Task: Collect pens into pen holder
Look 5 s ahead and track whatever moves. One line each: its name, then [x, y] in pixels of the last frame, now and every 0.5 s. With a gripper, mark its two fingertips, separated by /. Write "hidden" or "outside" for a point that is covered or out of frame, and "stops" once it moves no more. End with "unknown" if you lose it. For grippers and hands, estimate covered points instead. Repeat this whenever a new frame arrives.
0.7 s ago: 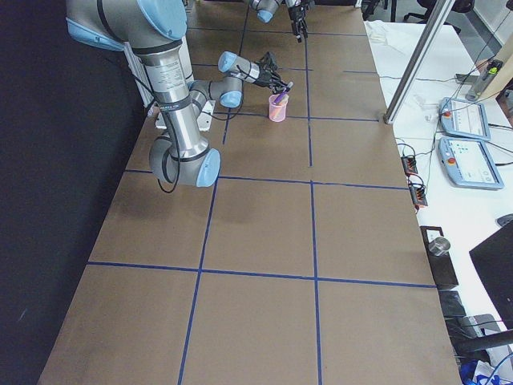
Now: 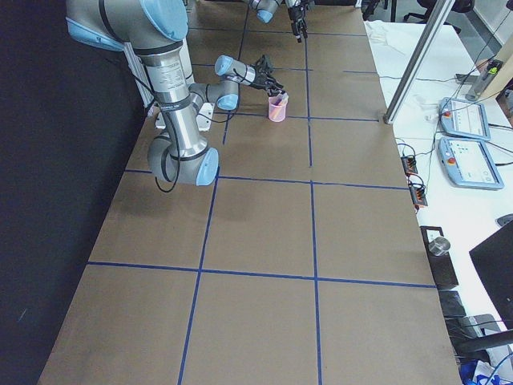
robot's left gripper: [305, 41]/[300, 45] [306, 41]/[300, 45] [306, 37]/[302, 41] [310, 24]/[305, 29] [309, 11]/[305, 17] outside/[302, 5] outside/[299, 3] outside/[293, 4] outside/[292, 2] stops
robot's right gripper: [283, 88]/[285, 92] [277, 74]/[282, 88] [276, 76]/[283, 91] [288, 115]/[295, 130] [294, 165]/[303, 182] [290, 207]/[298, 229] [290, 221]/[292, 245] [285, 230]/[281, 257] [283, 243]/[278, 272] [283, 245]/[278, 275] [283, 247]/[277, 277]

